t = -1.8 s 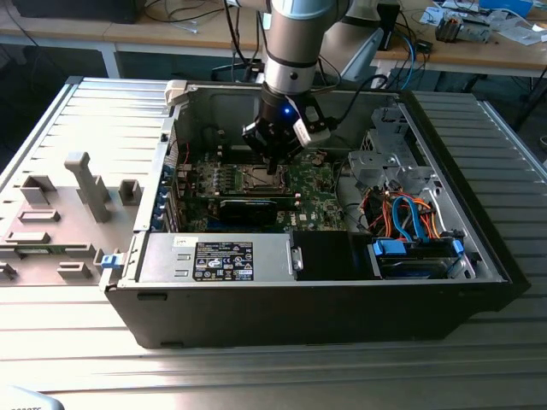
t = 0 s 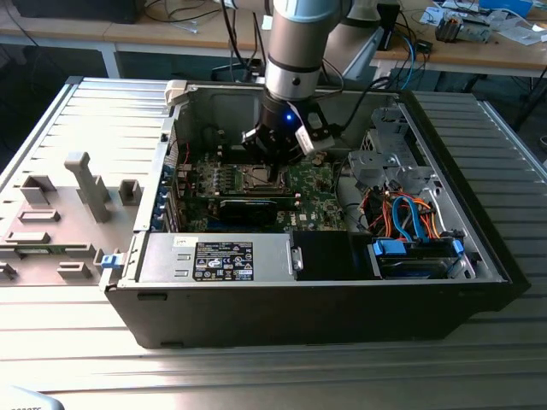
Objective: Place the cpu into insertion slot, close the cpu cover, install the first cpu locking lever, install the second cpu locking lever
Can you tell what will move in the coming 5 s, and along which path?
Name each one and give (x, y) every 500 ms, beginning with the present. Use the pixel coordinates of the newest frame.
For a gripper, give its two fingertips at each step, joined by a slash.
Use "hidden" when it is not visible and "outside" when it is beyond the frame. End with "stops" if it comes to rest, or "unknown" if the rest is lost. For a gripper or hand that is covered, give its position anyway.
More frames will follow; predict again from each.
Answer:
metal CPU locking lever: (273, 178) (272, 180) (271, 182) (270, 184) (269, 186) stops
gripper: (273, 184)/(273, 184) (273, 187)/(273, 187) (273, 193)/(272, 193) (269, 195)/(269, 195) (264, 198)/(264, 198) (262, 199)/(261, 199) (256, 200)/(256, 200) (256, 198)/(256, 198) (256, 190)/(256, 190) (256, 184)/(256, 184) (256, 182)/(256, 182)

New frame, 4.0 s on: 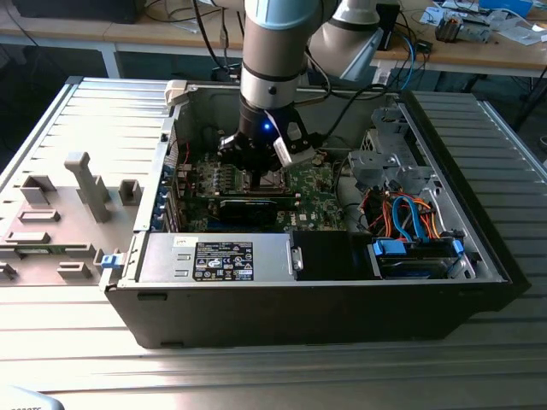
gripper: (256, 190)/(256, 190) (256, 184)/(256, 184) (256, 182)/(256, 182) (256, 175)/(256, 175) (256, 178)/(256, 178) (255, 182)/(255, 182) (253, 186)/(252, 186) (249, 190)/(249, 190) (246, 196)/(245, 196) stops

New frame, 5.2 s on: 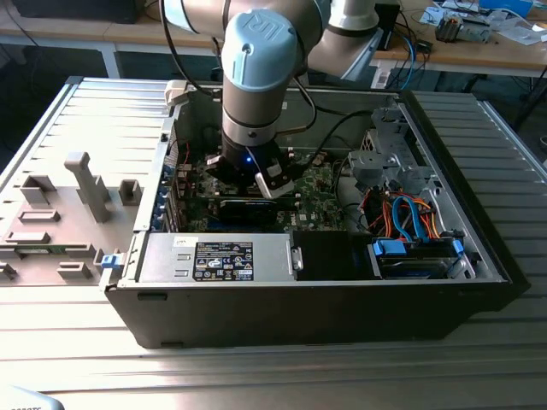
gripper: (243, 197)/(243, 197) (242, 194)/(242, 194) (242, 193)/(242, 193) (242, 192)/(242, 192) (242, 194)/(242, 194) (242, 194)/(242, 194) (241, 195)/(241, 195) (241, 194)/(241, 194) (241, 193)/(241, 193) (247, 194)/(247, 194) (256, 192)/(255, 192)

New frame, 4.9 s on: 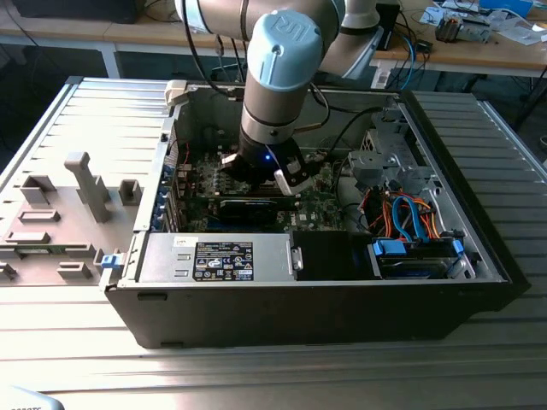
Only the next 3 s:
gripper: (255, 193)/(255, 193) (257, 186)/(256, 186) (257, 181)/(257, 181) (257, 176)/(257, 176) (257, 171)/(257, 171) stops

